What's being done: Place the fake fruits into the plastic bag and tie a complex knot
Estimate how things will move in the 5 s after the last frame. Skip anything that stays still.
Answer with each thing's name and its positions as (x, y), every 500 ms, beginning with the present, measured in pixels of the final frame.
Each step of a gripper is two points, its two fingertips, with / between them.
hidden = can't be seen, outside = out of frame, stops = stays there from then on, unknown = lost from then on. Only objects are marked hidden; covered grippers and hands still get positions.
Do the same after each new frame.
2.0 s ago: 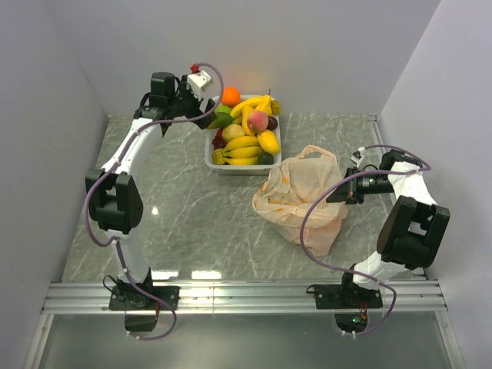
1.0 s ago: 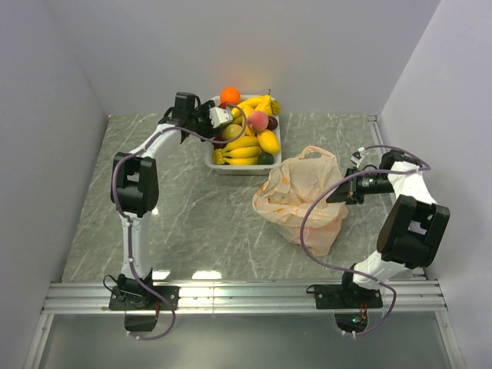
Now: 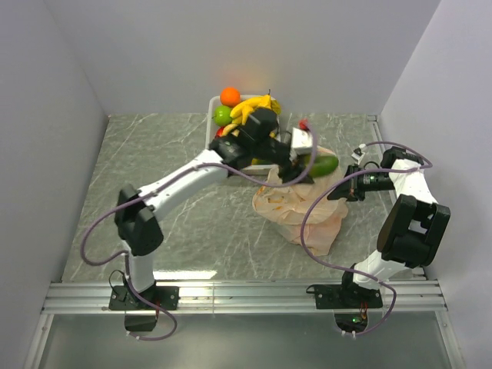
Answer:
green and orange mango: (318, 165) (310, 200) stops
robot's left gripper: (314, 163)/(314, 181) (307, 193)/(309, 215) (281, 142)/(290, 162) (214, 116)/(228, 126) (214, 121)/(233, 125) (219, 126)/(238, 128) (210, 113)/(227, 119) (212, 102)/(220, 124) (218, 107)/(221, 130) (225, 104)/(227, 127) (227, 111)/(228, 127)

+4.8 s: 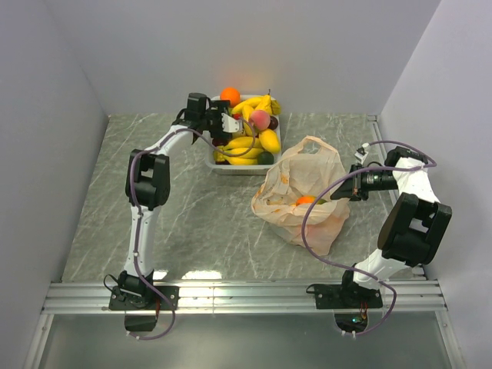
robot's left gripper: (226, 107)/(228, 128) (227, 112)/(227, 128) (225, 115)/(225, 130) (225, 108)/(224, 131) (226, 106)/(225, 129) (227, 109)/(225, 126) (228, 116)/(226, 126) (225, 115)/(224, 129) (240, 99)/(240, 125) (257, 100)/(268, 122) (251, 113)/(267, 128)

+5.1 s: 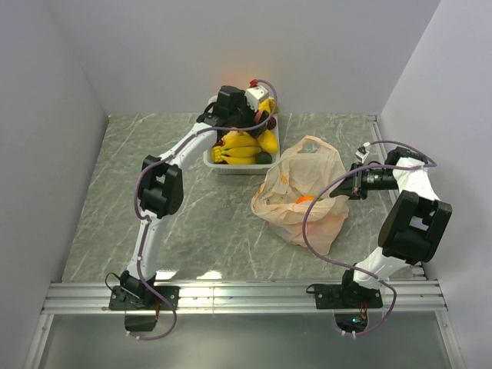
translucent orange plastic bag: (303, 195) (303, 195) (303, 195) (303, 196) (303, 197) (303, 199) (298, 206) (298, 207) (296, 207) (271, 199) (253, 197)
green and orange mango: (311, 202) (311, 202) (311, 202) (311, 202) (312, 203) hidden (303, 208) (300, 211) (300, 211) hidden hidden
pink peach: (256, 121) (271, 122) (304, 167) (311, 183) (302, 185) (300, 185) (297, 187) (293, 190) (292, 190) (285, 186) hidden
robot's left gripper: (251, 115)/(266, 129) (262, 114)/(272, 127) (309, 167)/(313, 183) (298, 168)/(306, 187) (282, 193)/(287, 213) (295, 203)/(295, 203) (269, 206)/(269, 206) (267, 221)/(267, 221) (261, 225)/(261, 225) (236, 180)/(236, 180) (196, 166)/(196, 166)
robot's right gripper: (330, 195)/(330, 195) (331, 195)/(331, 195) (330, 194)/(330, 194) (330, 195)/(330, 195) (330, 197)/(330, 197) (330, 200)/(331, 200) (335, 166)/(346, 170) (314, 141)/(331, 146) (302, 154)/(310, 160) (310, 144)/(310, 144) (319, 162)/(319, 162)

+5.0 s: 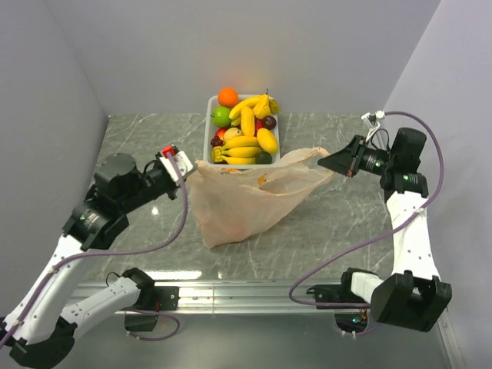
translucent orange plastic bag: (252, 197) (257, 194) (255, 205) (256, 205) (256, 206) (256, 207) (256, 209) (257, 209) (258, 208) (258, 207) (255, 205)
robot's left gripper: (198, 165)/(198, 165) (179, 160)/(179, 160) (187, 186)/(187, 186) (183, 193)/(189, 194) (195, 132)/(210, 159) (258, 181)/(259, 198) (257, 205)/(253, 225) (255, 208)/(254, 216) (254, 183)/(256, 204) (288, 156)/(296, 185) (297, 161)/(312, 185)
robot's right gripper: (319, 160)/(319, 160) (324, 162)/(324, 162) (315, 204)/(315, 204) (312, 215)/(312, 215) (307, 214)/(307, 214) (308, 213)/(308, 213) (303, 192)/(303, 192) (294, 186)/(305, 170) (301, 184)/(301, 184) (299, 177)/(299, 177) (300, 169)/(300, 169)

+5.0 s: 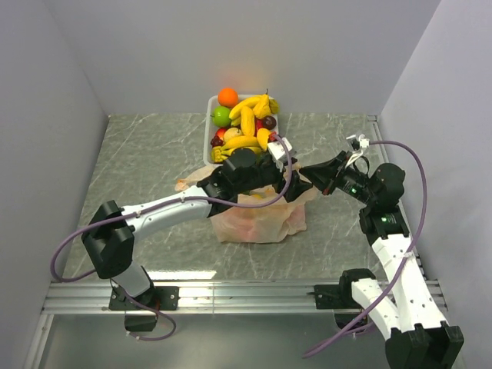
robot's left gripper: (297, 161)/(312, 184) (291, 170)/(306, 194) (300, 167)/(318, 194) (296, 160)/(315, 187) (295, 157)/(314, 184) (303, 160)/(320, 190) (303, 146)/(319, 169) (302, 164)/(302, 164) (305, 169)/(305, 169) (310, 173)/(310, 173) (261, 144)/(268, 175)
robot's right gripper: (300, 168)/(300, 168) (301, 165)/(301, 165) (303, 163)/(303, 163) (305, 162)/(305, 162) (305, 166)/(305, 166) (305, 166)/(305, 166) (307, 164)/(307, 164) (302, 170)/(318, 161) (300, 184)/(313, 164) (287, 179)/(290, 174) (287, 177)/(287, 177)

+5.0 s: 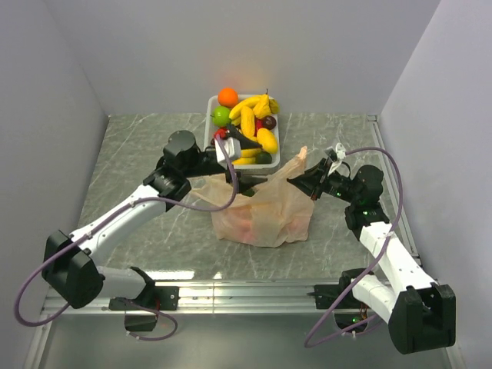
robot's left gripper: (261, 147)/(267, 178) (265, 188)/(265, 195) (274, 204)/(274, 204) (273, 198)/(273, 198) (279, 201)/(279, 201) (272, 199)/(274, 203) (213, 145)/(227, 168) (186, 188)/(205, 193) (197, 165)/(197, 165) (207, 178)/(207, 178) (216, 184)/(216, 184)
robot's right gripper: (287, 177)/(287, 177) (288, 175)/(288, 175) (285, 170)/(288, 170) (288, 180)/(302, 177) (274, 182)/(291, 183) (278, 185)/(278, 185) (279, 185)/(279, 185) (280, 188)/(280, 188) (277, 193)/(277, 193) (278, 190)/(284, 172) (258, 181)/(270, 153)

